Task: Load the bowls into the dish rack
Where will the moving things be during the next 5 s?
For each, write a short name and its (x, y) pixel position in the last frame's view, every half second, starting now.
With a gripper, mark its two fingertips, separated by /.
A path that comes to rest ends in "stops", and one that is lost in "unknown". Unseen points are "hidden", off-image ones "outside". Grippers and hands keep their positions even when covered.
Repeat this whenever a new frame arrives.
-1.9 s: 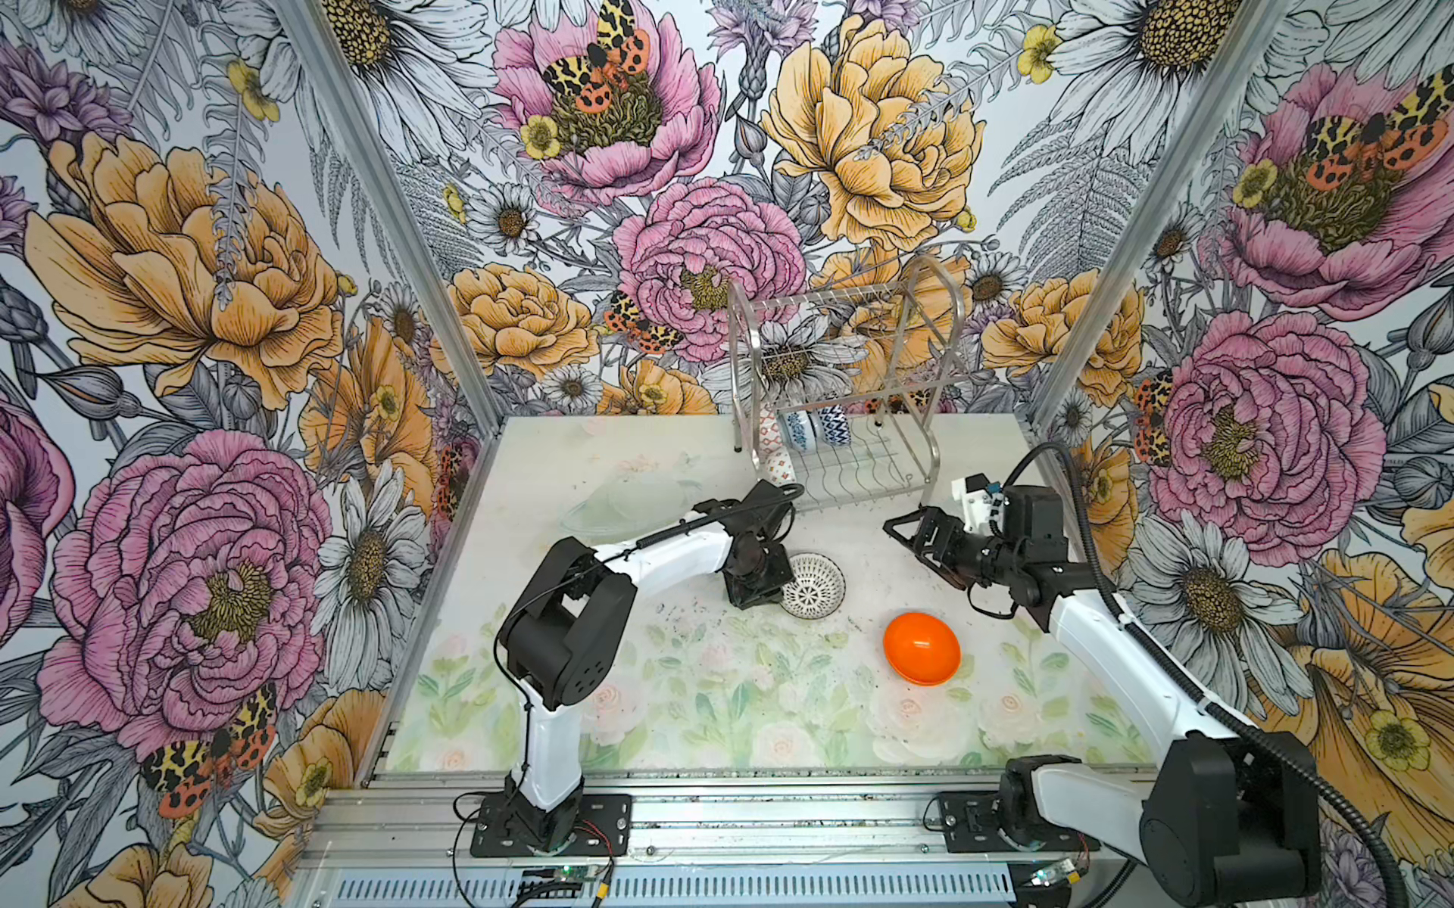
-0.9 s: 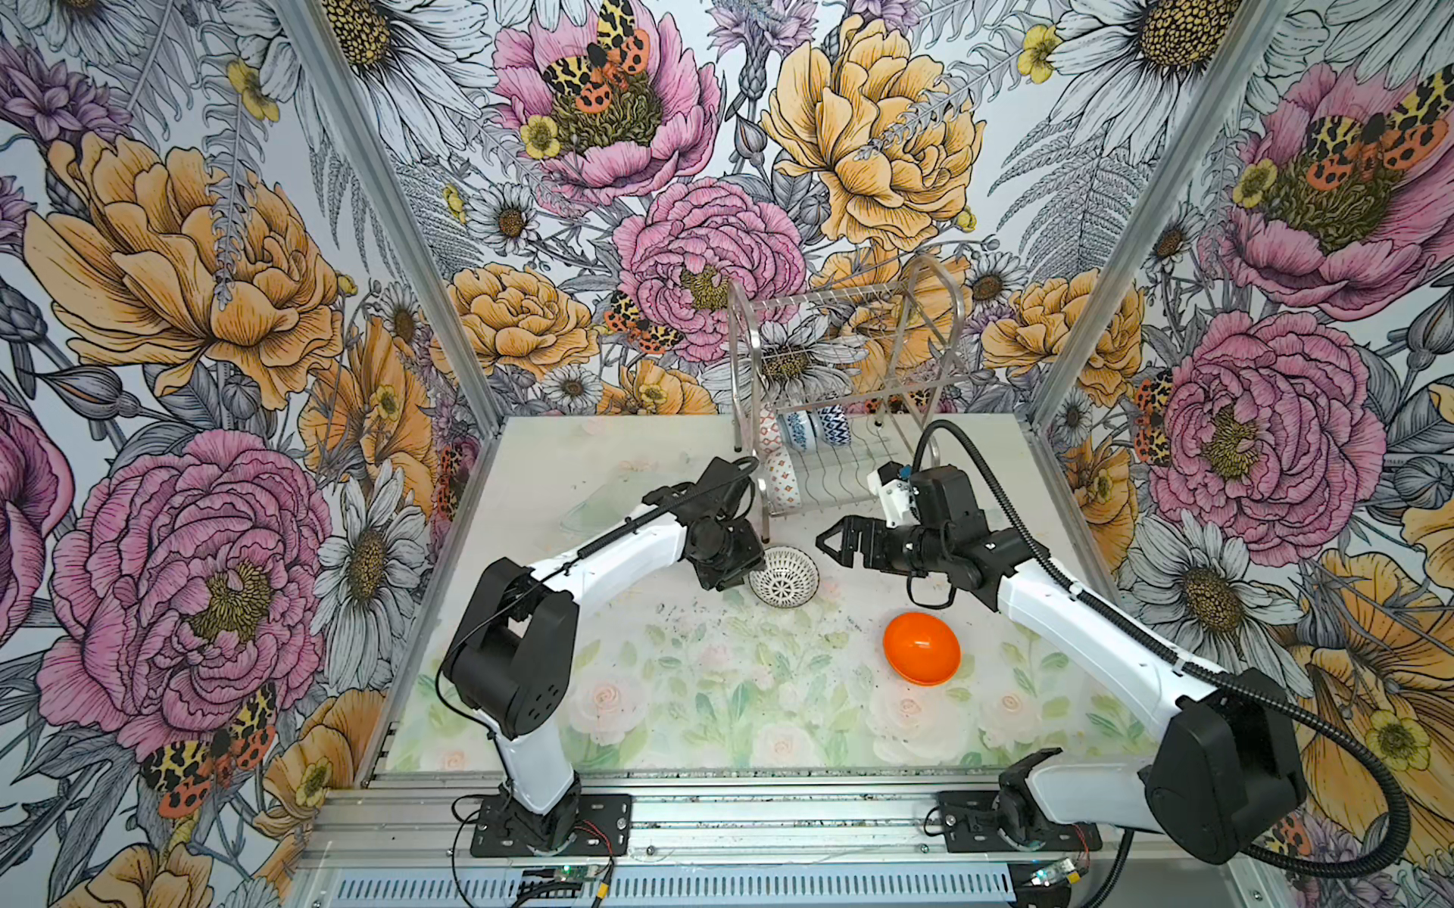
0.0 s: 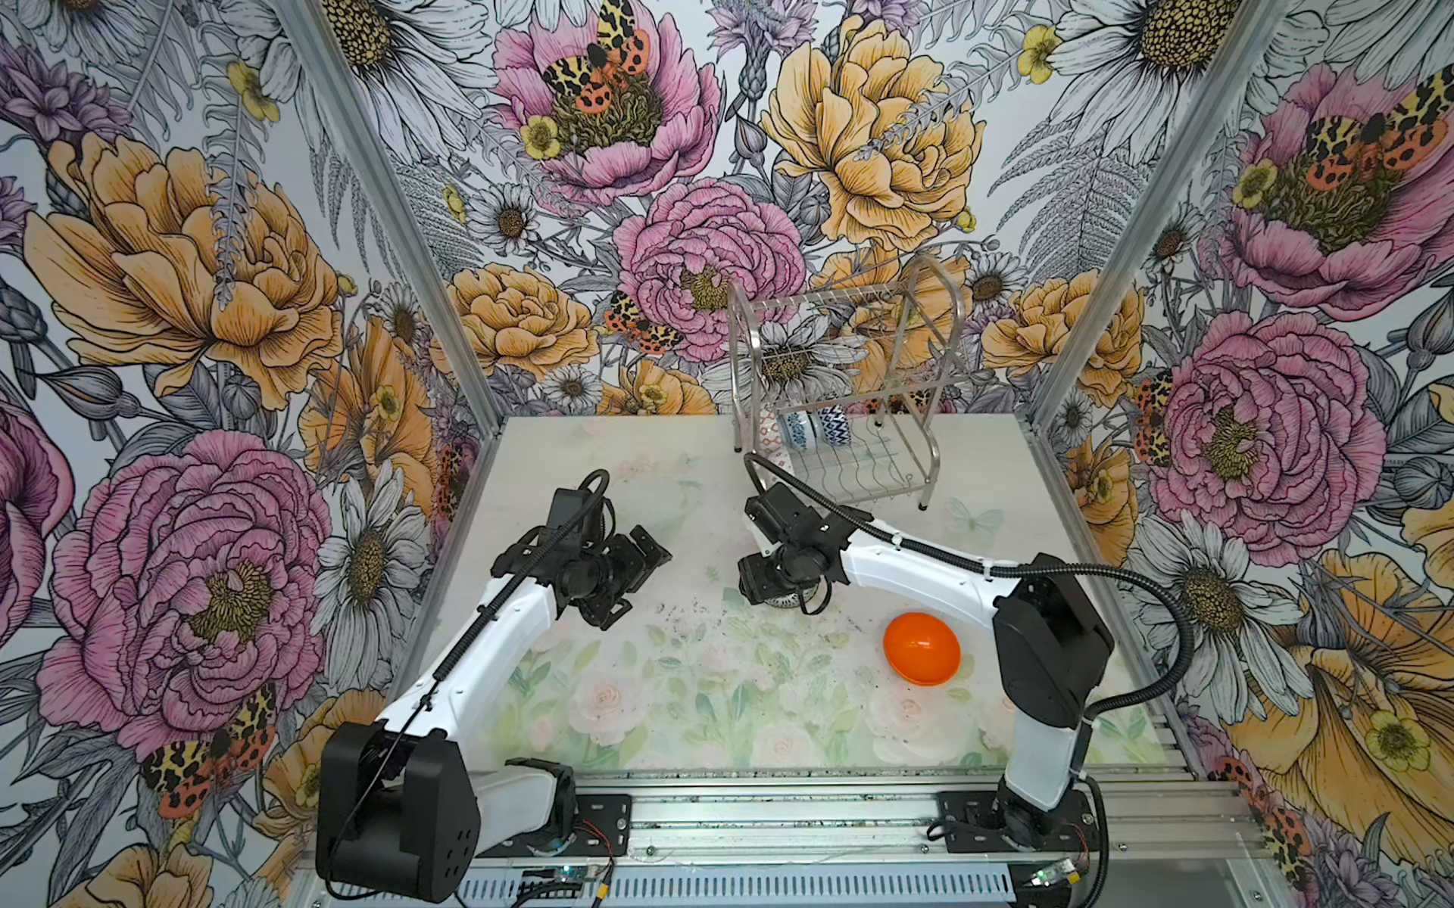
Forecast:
black-and-white patterned bowl: (782, 577) (782, 577) (782, 574) (797, 552) (816, 528) (841, 502) (847, 486) (834, 465) (822, 465) stops
robot's left gripper: (631, 602)/(669, 556) (629, 609)/(666, 562) (632, 599)/(669, 552) (659, 585)/(700, 542) (677, 546)/(718, 504) (701, 522)/(745, 490) (720, 509)/(764, 481) stops
robot's right gripper: (743, 587)/(775, 578) (740, 597)/(761, 590) (754, 590)/(759, 588) (733, 588)/(737, 586) (796, 517)/(799, 517) (829, 483)/(832, 484) (835, 467)/(837, 468) (827, 446)/(828, 448) (815, 446)/(816, 448) stops

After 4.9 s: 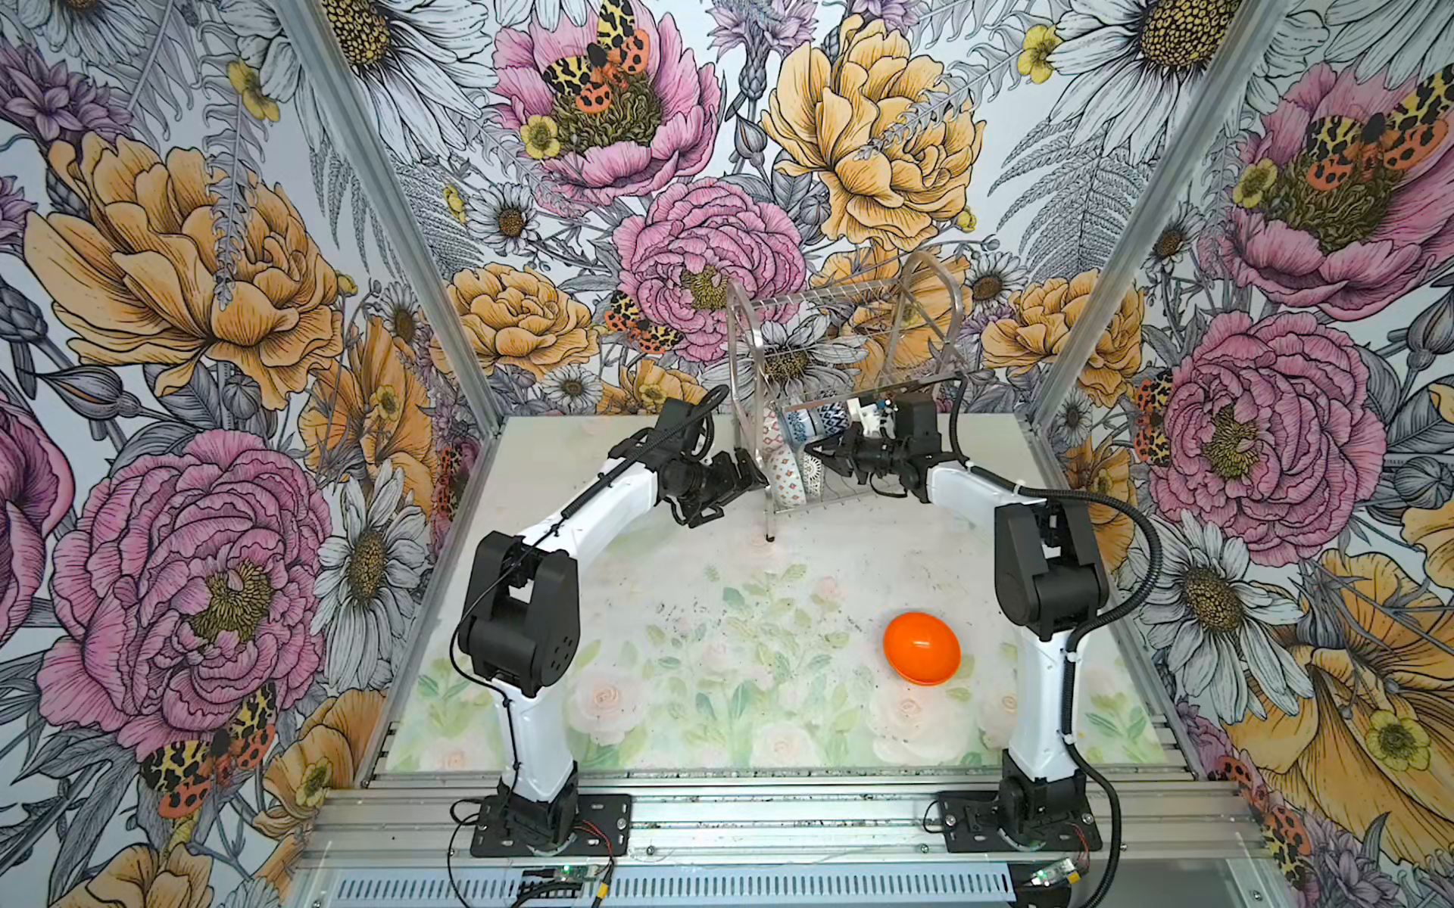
robot's left gripper: (725, 511)/(767, 483) (725, 511)/(767, 483) (725, 511)/(767, 484) (726, 511)/(767, 483) (726, 511)/(768, 484) (726, 511)/(768, 484) (725, 511)/(768, 484) (725, 511)/(768, 484) (722, 522)/(765, 498) (774, 548)/(824, 534) (837, 624)/(896, 621)
robot's right gripper: (805, 449)/(806, 451) (805, 451)/(806, 452) (805, 452)/(808, 457) (809, 456)/(814, 463) (808, 460)/(819, 474) (812, 460)/(828, 480) (818, 457)/(838, 482) (827, 454)/(851, 483) (836, 465)/(862, 492) (887, 491)/(929, 518) (939, 536)/(990, 569)

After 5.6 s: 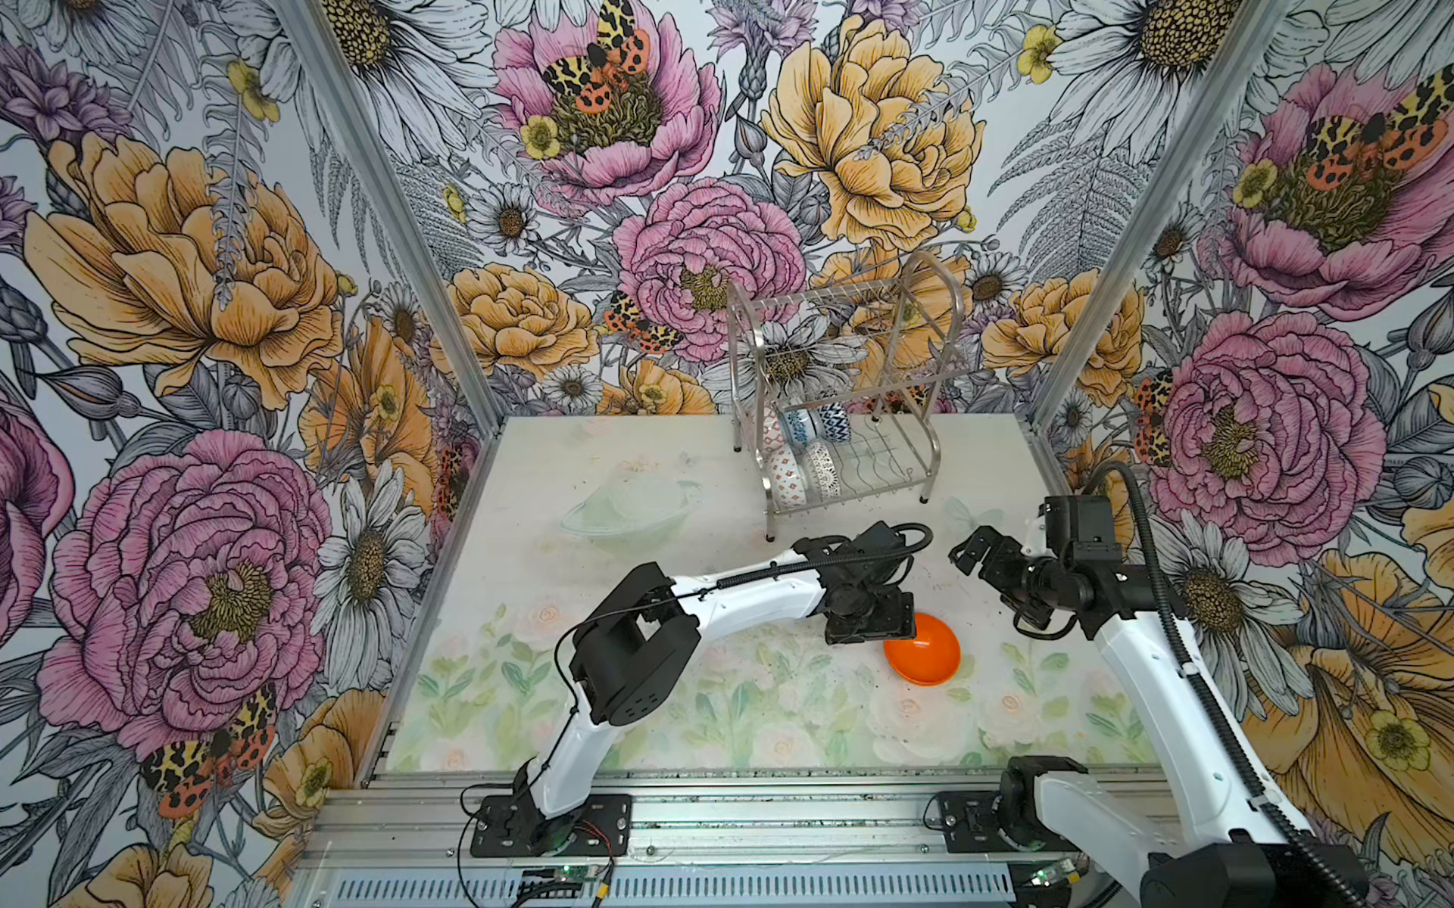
orange bowl: (920, 647) (920, 647) (875, 613) (847, 605) (819, 597) (802, 592) (802, 592) (802, 592) (802, 592) (802, 592) (800, 579)
robot's left gripper: (867, 637)/(915, 634) (882, 645)/(892, 644) (840, 619)/(843, 619) (782, 601)/(784, 600) (772, 599)/(774, 598) (769, 601)/(775, 599) (757, 591)/(778, 583) (680, 572)/(729, 539) (644, 584)/(691, 547) (634, 583)/(680, 546) (641, 568)/(686, 532)
robot's right gripper: (953, 554)/(1002, 592) (952, 556)/(1002, 595) (947, 558)/(997, 596) (897, 552)/(951, 577) (866, 556)/(922, 571) (865, 555)/(920, 568) (853, 562)/(908, 570) (799, 580)/(854, 569) (756, 612)/(790, 591) (765, 618)/(777, 610) (768, 590)/(770, 588)

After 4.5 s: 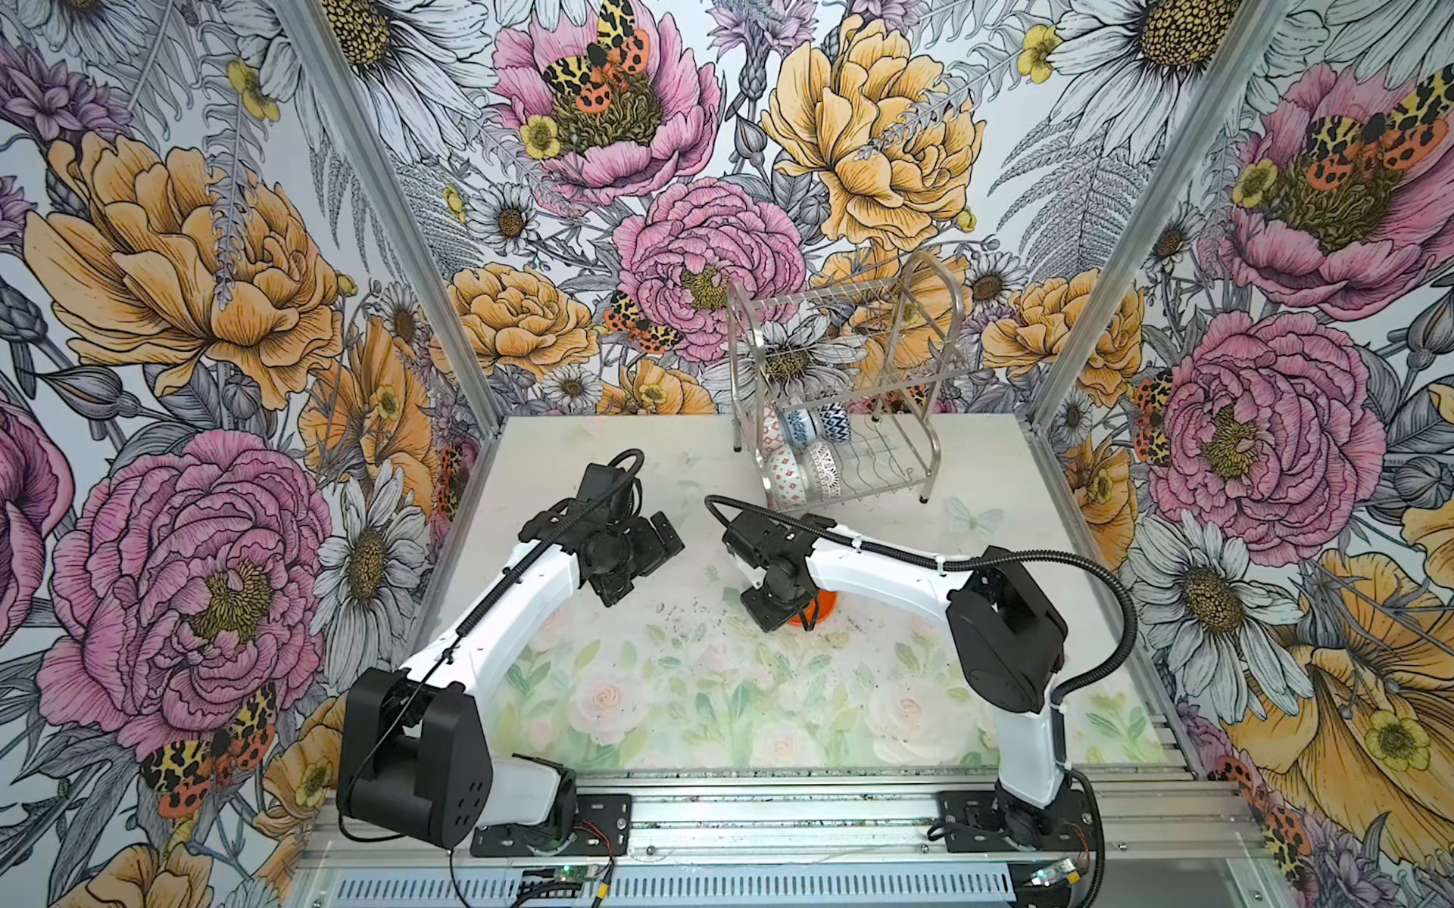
orange bowl: (802, 592) (800, 579) (838, 502) (857, 488) (880, 499) (897, 503) (910, 505) (918, 505) (918, 503) (916, 498) (903, 487)
robot's left gripper: (634, 583)/(680, 546) (641, 568)/(686, 532) (668, 546)/(714, 513) (708, 507)/(755, 481) (722, 507)/(769, 487) (747, 512)/(793, 494) (755, 492)/(787, 477) (760, 490)/(781, 479) (769, 486)/(780, 479) (766, 484)/(775, 480) (749, 489)/(757, 486)
robot's right gripper: (765, 618)/(777, 610) (768, 590)/(770, 589) (830, 494)/(832, 495) (846, 475)/(848, 475) (865, 489)/(867, 490) (897, 476)/(899, 477) (908, 486)/(909, 487) (908, 486)/(910, 488) (908, 483)/(909, 484) (907, 478)/(909, 479) (894, 469)/(895, 471)

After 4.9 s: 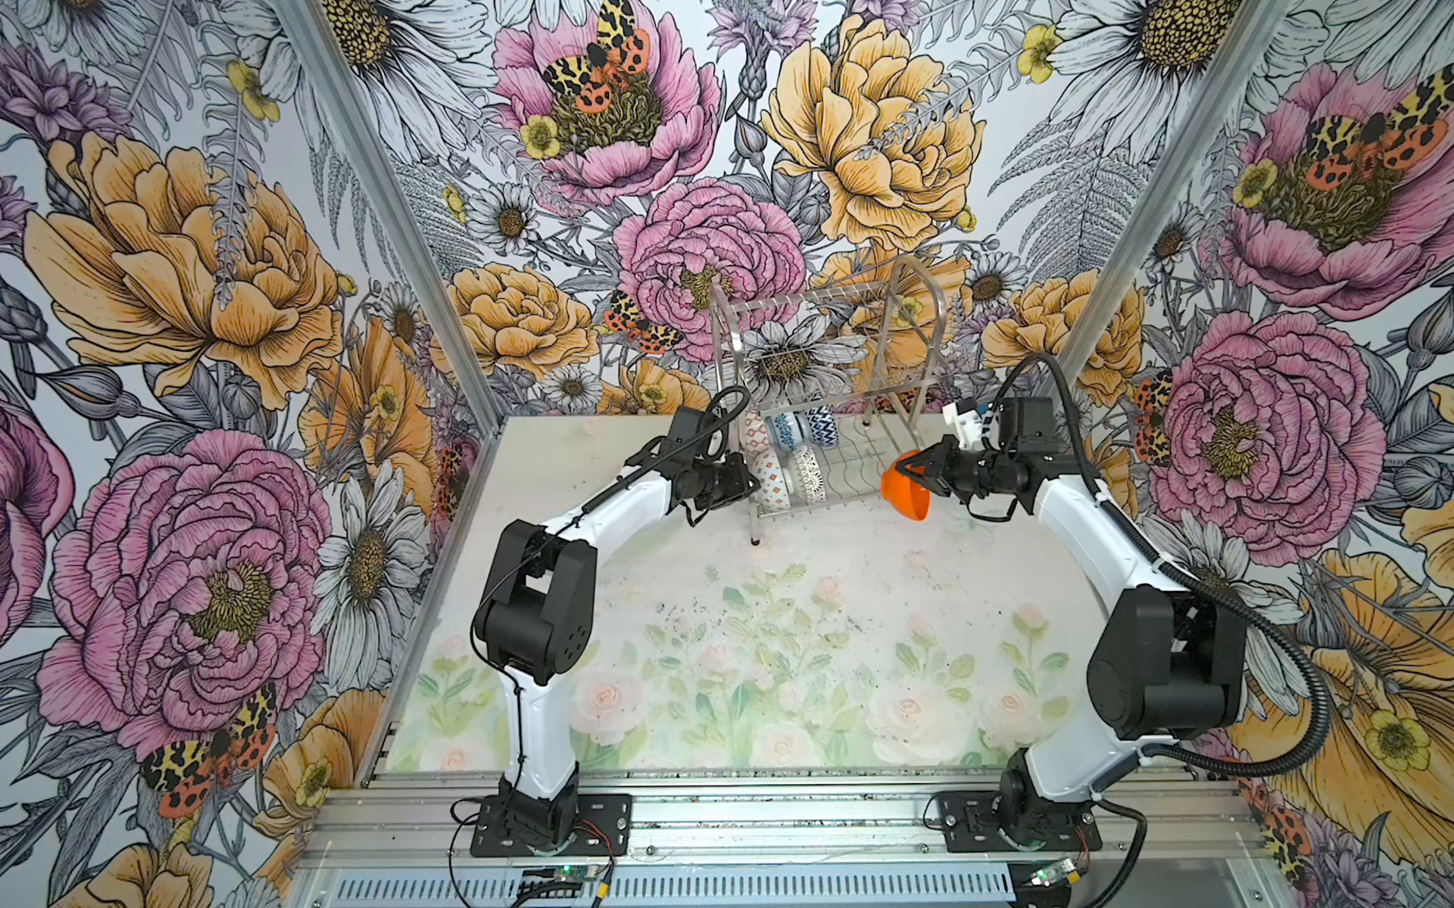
orange bowl: (906, 486) (879, 495) (863, 485) (854, 485) (840, 476) (825, 474) stops
robot's left gripper: (750, 489)/(758, 485) (737, 498)/(747, 493) (723, 509)/(746, 497) (696, 521)/(741, 497) (703, 522)/(749, 500) (711, 519)/(758, 498) stops
robot's right gripper: (897, 467)/(898, 468) (874, 474)/(876, 475) (860, 457)/(861, 459) (852, 461)/(853, 463) (838, 452)/(838, 454) (825, 452)/(825, 454) (819, 449)/(819, 451) (816, 447)/(816, 449) (816, 452)/(817, 453) stops

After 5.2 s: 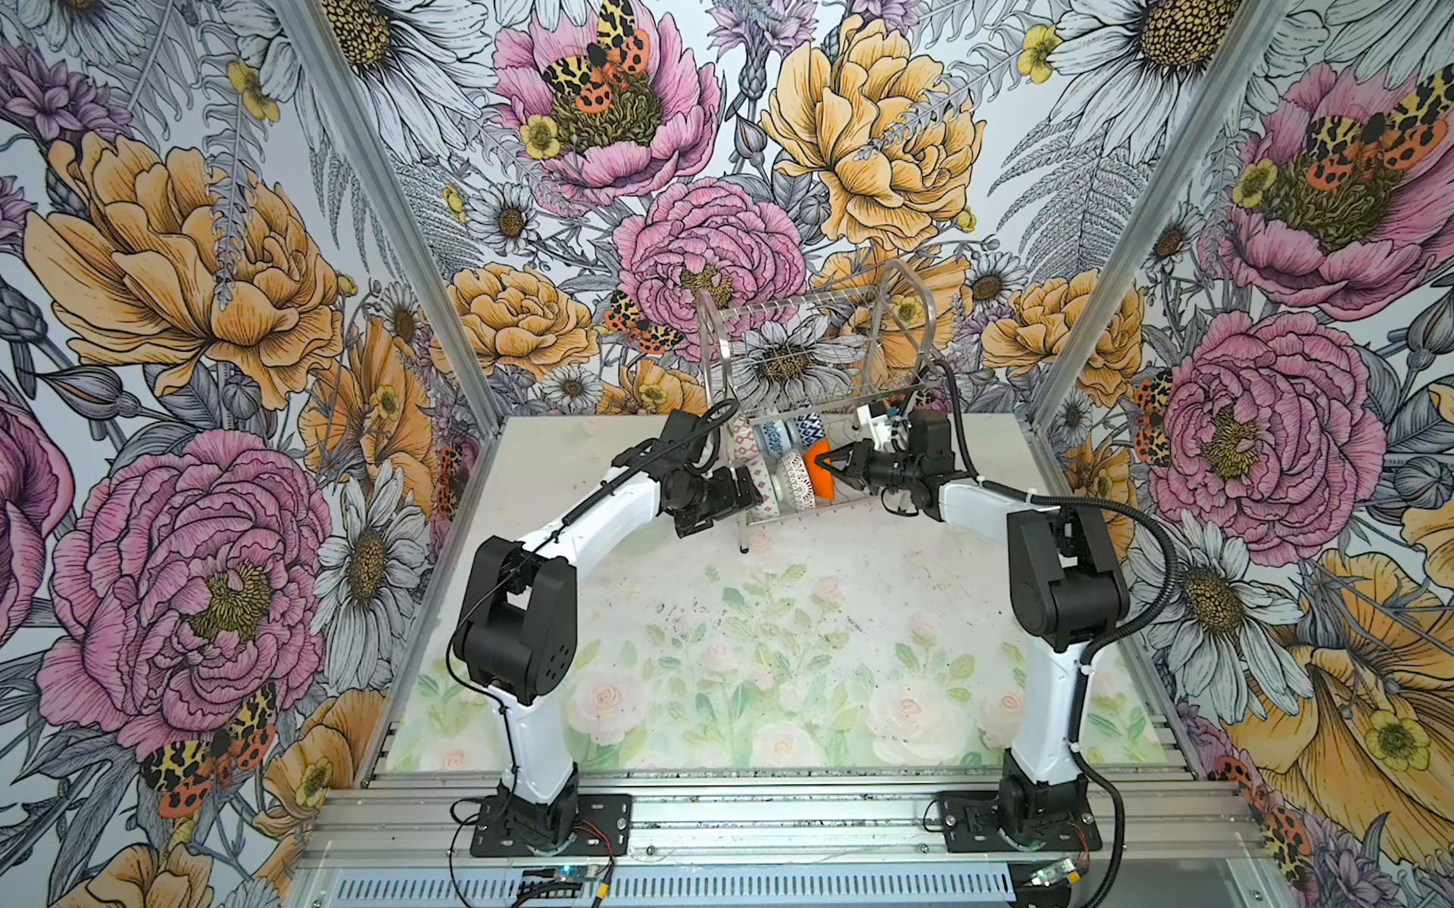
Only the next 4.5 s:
robot's left gripper: (715, 521)/(762, 500) (715, 522)/(762, 501) (715, 522)/(762, 501) (719, 524)/(766, 504) (719, 524)/(767, 504) (718, 521)/(766, 501) (705, 520)/(753, 499) (676, 515)/(724, 494) (590, 522)/(643, 503) (524, 562)/(582, 545)
robot's right gripper: (819, 460)/(821, 463) (826, 464)/(829, 468) (825, 468)/(830, 474) (828, 471)/(835, 478) (830, 474)/(839, 484) (834, 477)/(845, 488) (838, 473)/(851, 484) (848, 471)/(875, 494) (937, 468)/(985, 492) (977, 510)/(1035, 526)

